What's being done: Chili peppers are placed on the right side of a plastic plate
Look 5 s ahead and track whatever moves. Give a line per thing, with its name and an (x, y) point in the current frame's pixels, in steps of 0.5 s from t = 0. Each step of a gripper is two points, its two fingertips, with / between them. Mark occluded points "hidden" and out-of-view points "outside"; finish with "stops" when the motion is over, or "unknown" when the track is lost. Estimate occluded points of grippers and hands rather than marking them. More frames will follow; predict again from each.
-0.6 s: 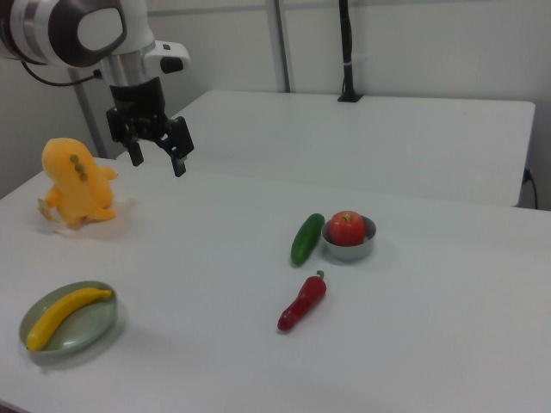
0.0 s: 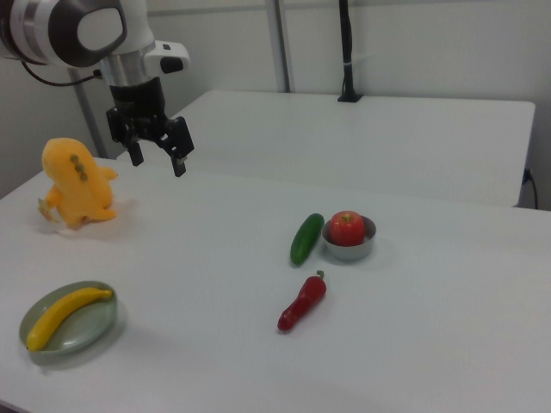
red chili pepper: (304, 302) (304, 302) (304, 302) (304, 302) (303, 303) (302, 303) (298, 302) (288, 300) (218, 296) (161, 302) (141, 318)
gripper: (201, 173)/(161, 164) (211, 174)/(168, 168) (266, 185)/(223, 181) (302, 224)/(261, 218) (336, 268)/(296, 262) (343, 297)/(310, 292) (335, 299)/(319, 297) (323, 297)/(306, 294) (261, 282)/(243, 279) (192, 299)/(174, 296) (173, 322)/(157, 319)

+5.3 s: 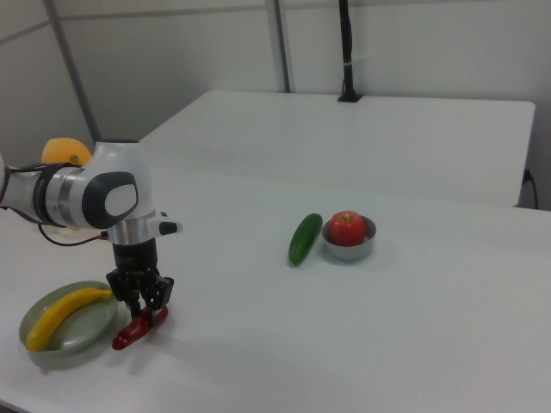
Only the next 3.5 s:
red chili pepper: (141, 327) (132, 329) (130, 330) stops
gripper: (174, 323)/(158, 320) (163, 322)/(148, 320) (156, 329)/(141, 326) (168, 319)/(133, 312) (175, 248)/(138, 241) (186, 178)/(149, 168) (195, 161)/(156, 152) (203, 153)/(160, 146)

